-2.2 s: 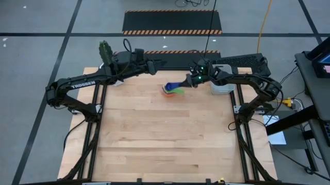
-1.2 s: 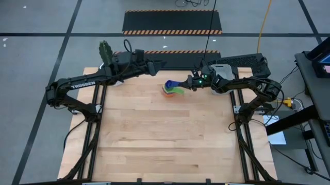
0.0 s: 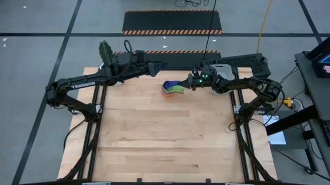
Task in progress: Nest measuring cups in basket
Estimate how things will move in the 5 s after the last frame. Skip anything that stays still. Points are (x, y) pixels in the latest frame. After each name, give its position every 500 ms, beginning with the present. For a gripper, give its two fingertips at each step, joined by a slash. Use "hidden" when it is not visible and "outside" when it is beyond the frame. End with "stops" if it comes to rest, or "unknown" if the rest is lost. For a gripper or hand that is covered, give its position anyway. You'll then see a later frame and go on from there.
robot's right gripper: (178, 83)/(178, 83) (178, 84)/(178, 84) (179, 85)/(180, 86) (180, 87)/(182, 89) (181, 89)/(184, 90) (185, 90)/(187, 90) (187, 83)/(189, 80) (183, 82)/(184, 75) (180, 92)/(181, 85) (179, 98)/(180, 91) (177, 101)/(179, 97)

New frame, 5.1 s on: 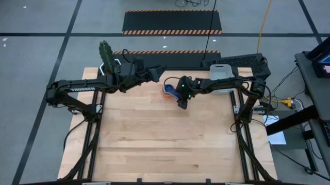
robot's left gripper: (161, 66)/(166, 67) (163, 69)/(168, 70) (164, 74)/(169, 78) (161, 69)/(166, 71) (160, 67)/(166, 70) (161, 68)/(166, 70) (161, 68)/(166, 70) (161, 68)/(166, 70) (161, 68)/(166, 70) (162, 71)/(167, 73) (163, 74)/(168, 76)
robot's right gripper: (177, 102)/(179, 97) (177, 102)/(181, 96) (179, 98)/(183, 91) (175, 97)/(180, 89) (174, 98)/(179, 90) (171, 99)/(176, 92) (172, 98)/(175, 93) (173, 98)/(174, 95) (173, 97)/(174, 94) stops

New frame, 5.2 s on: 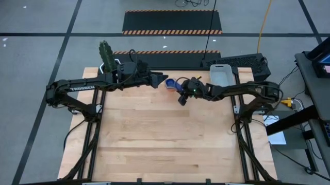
dark blue measuring cup: (173, 84) (187, 69) (204, 62) (210, 68) (213, 76) stops
green measuring cup: (173, 85) (187, 69) (204, 62) (211, 69) (215, 76) stops
yellow measuring cup: (173, 85) (186, 70) (204, 63) (212, 69) (217, 76) stops
light blue measuring cup: (172, 86) (186, 70) (203, 64) (213, 70) (220, 76) (221, 76) (220, 76) (221, 76) (220, 78) stops
orange measuring cup: (172, 87) (186, 72) (203, 66) (214, 70) (224, 75) (225, 75) (224, 76) (224, 76) (222, 80) stops
robot's left gripper: (163, 74)/(168, 76) (163, 73)/(168, 76) (163, 73)/(168, 76) (163, 73)/(168, 76) (162, 73)/(168, 75) (163, 73)/(168, 76) (163, 73)/(168, 76) (162, 71)/(167, 73) (161, 69)/(166, 71) (162, 69)/(166, 72) (161, 67)/(165, 69)
robot's right gripper: (177, 91)/(179, 88) (188, 77)/(191, 74) (205, 70)/(208, 68) (216, 73)/(219, 72) (222, 77)/(224, 77) (222, 79)/(223, 79) (221, 79)/(224, 79) (220, 78)/(222, 79) (213, 82)/(218, 84) (211, 74)/(218, 77) (214, 79)/(222, 82)

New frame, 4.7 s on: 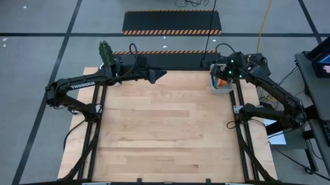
robot's left gripper: (162, 69)/(166, 72) (161, 67)/(165, 69) (162, 69)/(166, 72) (161, 68)/(166, 71) (160, 67)/(165, 70) (162, 71)/(165, 74) (162, 77)/(165, 80) (161, 77)/(165, 81) (161, 78)/(165, 82) (161, 78)/(164, 83) (158, 80)/(162, 85)
robot's right gripper: (210, 73)/(217, 77) (215, 78)/(223, 81) (213, 79)/(221, 83) (213, 80)/(221, 83) (213, 77)/(219, 80) (211, 81)/(217, 84) (211, 83)/(217, 86) (213, 83)/(216, 85) (215, 83)/(215, 83) stops

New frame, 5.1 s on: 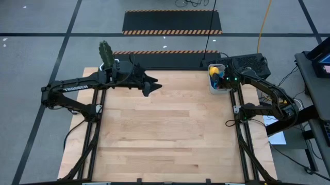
robot's left gripper: (158, 81)/(162, 86) (158, 81)/(162, 86) (158, 80)/(162, 85) (157, 80)/(160, 85) (152, 78)/(155, 83) (151, 78)/(154, 83) (151, 79)/(154, 85) (149, 80)/(152, 88) (148, 80)/(153, 87) (148, 92)/(149, 93) (149, 98)/(149, 99)
robot's right gripper: (215, 86)/(216, 86) (216, 84)/(219, 86) (217, 82)/(222, 84) (217, 84)/(221, 86) (213, 80)/(216, 82) (205, 82)/(207, 81) (204, 84)/(204, 84) (203, 85)/(203, 85) (204, 86)/(204, 86) (206, 98)/(206, 98) (205, 102)/(205, 102)

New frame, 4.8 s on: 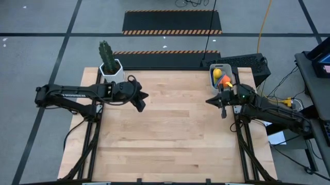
robot's left gripper: (148, 95)/(148, 95) (148, 102)/(148, 102) (147, 105)/(147, 105) (142, 104)/(142, 104) (140, 105)/(140, 106) stops
robot's right gripper: (206, 102)/(206, 102) (206, 104)/(206, 104) (206, 103)/(206, 103) (205, 104)/(205, 104) (205, 108)/(205, 108) (206, 106)/(206, 106) (207, 105)/(207, 105) (207, 110)/(207, 110) (207, 111)/(207, 111) (209, 109)/(209, 109) (210, 107)/(210, 107)

